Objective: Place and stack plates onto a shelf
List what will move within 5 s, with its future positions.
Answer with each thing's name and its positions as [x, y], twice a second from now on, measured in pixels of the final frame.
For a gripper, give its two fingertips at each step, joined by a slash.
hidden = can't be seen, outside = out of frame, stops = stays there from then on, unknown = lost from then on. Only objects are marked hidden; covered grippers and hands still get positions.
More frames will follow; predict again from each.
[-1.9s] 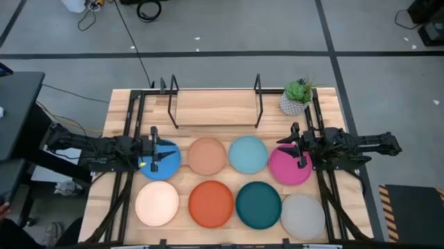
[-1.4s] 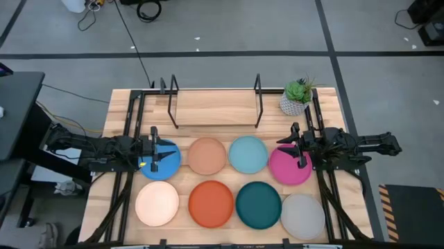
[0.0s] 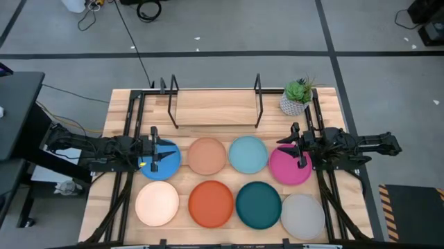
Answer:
salmon plate: [207, 156] [207, 156] [207, 156] [207, 156] [207, 156] [207, 156] [207, 156] [207, 156] [209, 152] [208, 151] [219, 129]
robot's right gripper: [277, 148]/[276, 142] [279, 144]/[278, 138] [284, 141]/[283, 135] [275, 139]/[274, 134] [256, 139]/[256, 134] [230, 148]/[231, 143] [223, 161]/[222, 154] [222, 172]/[219, 165] [222, 167]/[221, 165] [220, 167]/[219, 166] [221, 145]/[221, 144]

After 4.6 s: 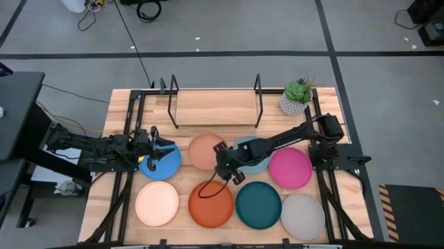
salmon plate: [207, 151] [221, 123] [230, 105] [232, 104] stops
light teal plate: [250, 154] [250, 154] [250, 154] [250, 154] [250, 154] [250, 154] [250, 154] [250, 154] [250, 154] [246, 153] [233, 152]
robot's left gripper: [175, 143]/[175, 149] [175, 143]/[175, 149] [175, 143]/[175, 149] [175, 143]/[175, 149] [175, 143]/[175, 149] [175, 143]/[175, 149] [175, 141]/[175, 147] [173, 136]/[174, 143] stops
robot's right gripper: [219, 166]/[218, 165] [223, 138]/[223, 138] [231, 120]/[231, 119] [235, 114]/[236, 114] [235, 120]/[235, 120] [233, 125]/[233, 121] [230, 157]/[231, 151] [232, 163]/[234, 156] [238, 170]/[239, 163] [240, 171]/[241, 166] [234, 174]/[234, 174]

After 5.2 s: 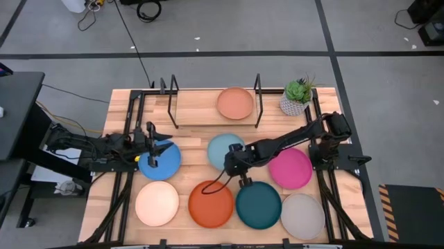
light teal plate: [227, 151] [226, 127] [228, 106] [235, 102] stops
robot's right gripper: [231, 170]/[231, 170] [228, 147]/[228, 147] [227, 121]/[227, 121] [232, 120]/[233, 117] [231, 127]/[231, 124] [243, 113]/[244, 110] [244, 115]/[244, 112] [241, 136]/[241, 132] [258, 153]/[259, 149] [267, 165]/[271, 159] [267, 170]/[272, 164]

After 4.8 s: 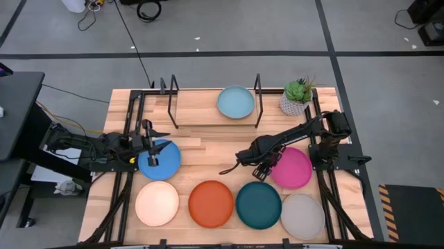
magenta plate: [291, 168] [289, 161] [268, 151] [248, 146] [232, 143] [220, 140] [211, 145] [211, 148] [215, 152] [216, 156] [214, 160]
robot's left gripper: [171, 134]/[172, 141] [170, 134]/[171, 140] [170, 134]/[171, 140] [171, 134]/[172, 141] [173, 137]/[174, 143] [173, 137]/[174, 143] [170, 135]/[170, 141] [180, 138]/[180, 145] [188, 150]/[186, 163] [197, 153]/[196, 164] [203, 154]/[202, 163]
robot's right gripper: [269, 170]/[274, 164] [269, 169]/[271, 165] [263, 169]/[263, 169] [249, 169]/[249, 169] [239, 165]/[239, 165] [233, 159]/[233, 158] [225, 165]/[225, 165] [227, 163]/[227, 163] [235, 166]/[235, 166] [236, 170]/[236, 170] [235, 172]/[234, 172]

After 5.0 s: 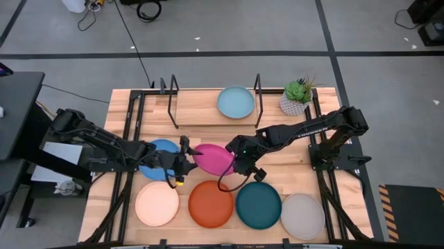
magenta plate: [214, 160] [211, 157] [198, 142] [198, 127] [198, 111] [196, 104] stops
robot's left gripper: [203, 154]/[202, 163] [203, 160]/[202, 164] [202, 154]/[202, 156] [207, 140]/[207, 142] [210, 116]/[210, 117] [206, 113]/[207, 114] [205, 114]/[206, 115] [207, 114]/[208, 119] [209, 115]/[211, 121] [195, 147]/[196, 152] [180, 157]/[184, 162]
robot's right gripper: [235, 172]/[234, 172] [230, 169]/[229, 167] [233, 142]/[232, 133] [240, 149]/[239, 141] [238, 156]/[239, 148] [240, 157]/[240, 150] [243, 161]/[243, 153] [244, 160]/[244, 153] [244, 159]/[244, 151] [243, 152]/[243, 145] [243, 153]/[241, 145]

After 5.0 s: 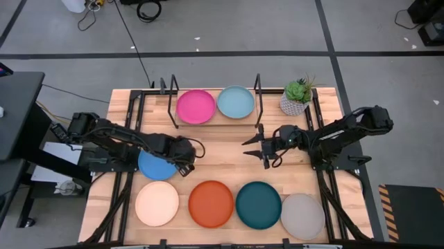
blue plate: [160, 160] [160, 160] [160, 160] [160, 160] [160, 159] [160, 159] [175, 140] [194, 118] [197, 101] stops
robot's left gripper: [180, 157]/[184, 162] [177, 160]/[181, 165] [175, 161]/[179, 165] [172, 167]/[176, 171] [175, 168]/[179, 172] [173, 166]/[176, 170] [177, 171]/[178, 171] [198, 138]/[198, 138] [196, 121]/[196, 121] [195, 115]/[196, 121] [195, 151]/[197, 157]
robot's right gripper: [243, 153]/[241, 145] [244, 153]/[242, 146] [243, 152]/[242, 145] [240, 150]/[239, 143] [240, 148]/[238, 141] [240, 149]/[239, 142] [240, 151]/[239, 143] [240, 151]/[239, 143] [241, 160]/[239, 152] [241, 161]/[239, 154] [240, 158]/[239, 150]

